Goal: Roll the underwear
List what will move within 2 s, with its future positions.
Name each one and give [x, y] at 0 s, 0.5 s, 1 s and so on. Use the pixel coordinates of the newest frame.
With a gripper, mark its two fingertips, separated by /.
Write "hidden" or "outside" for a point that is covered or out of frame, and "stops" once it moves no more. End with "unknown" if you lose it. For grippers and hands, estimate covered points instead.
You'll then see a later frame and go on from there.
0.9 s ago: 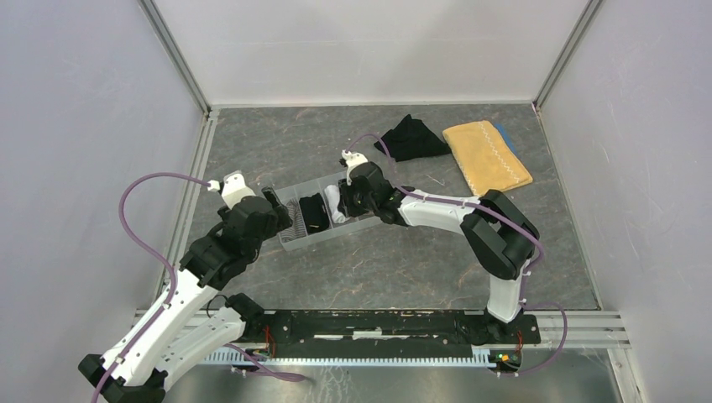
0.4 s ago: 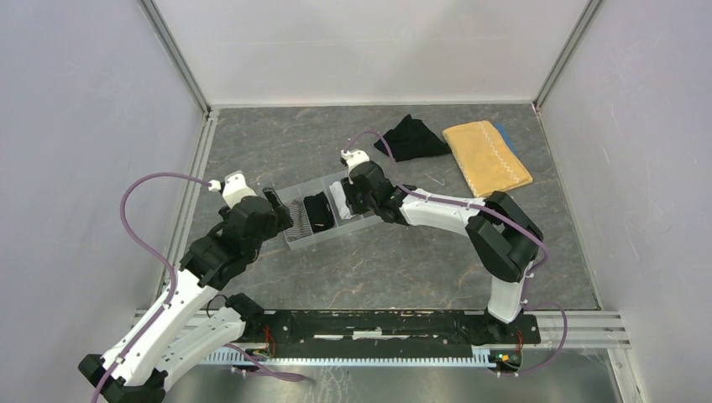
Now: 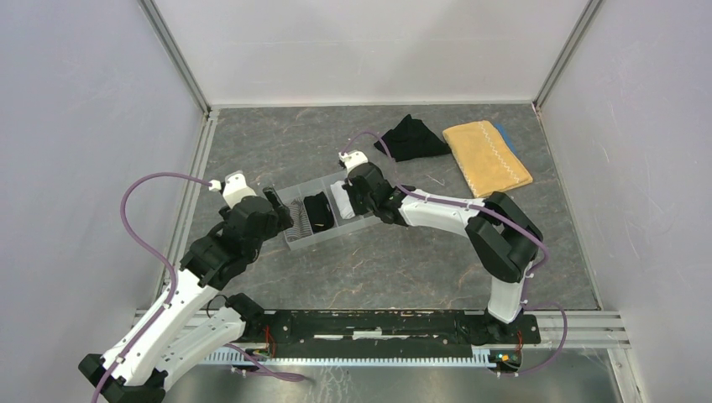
robot's right gripper: [355, 200]/[355, 200] [353, 198]/[360, 194] [356, 196]/[367, 189] [416, 205]/[442, 194] [458, 208]/[493, 202]

